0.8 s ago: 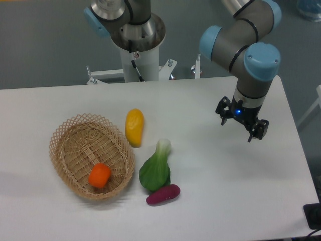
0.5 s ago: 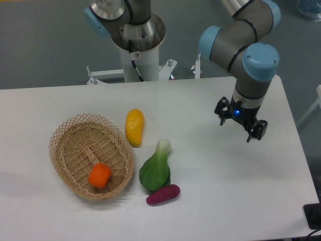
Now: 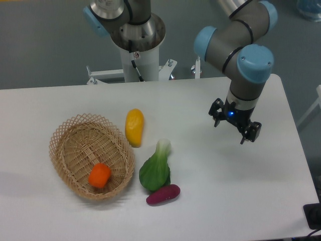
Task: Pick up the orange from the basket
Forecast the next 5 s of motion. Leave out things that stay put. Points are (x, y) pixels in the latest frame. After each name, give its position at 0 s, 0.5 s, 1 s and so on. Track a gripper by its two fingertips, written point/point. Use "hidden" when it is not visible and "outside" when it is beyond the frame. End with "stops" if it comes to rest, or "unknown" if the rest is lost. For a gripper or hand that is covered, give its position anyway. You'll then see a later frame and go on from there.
orange fruit: (99, 175) (99, 175) (99, 175) (99, 175) (99, 175) (99, 175) (99, 176) (104, 177) (126, 171) (164, 159) (202, 147)
gripper: (244, 141)/(220, 126) (223, 147)/(197, 133) (188, 159)/(163, 145) (146, 168)/(122, 153) (122, 174)/(98, 159) (117, 176)/(93, 161) (114, 183)/(91, 171) (105, 184)/(97, 179) (130, 175)/(121, 170) (167, 166)/(157, 162) (208, 151)/(199, 146)

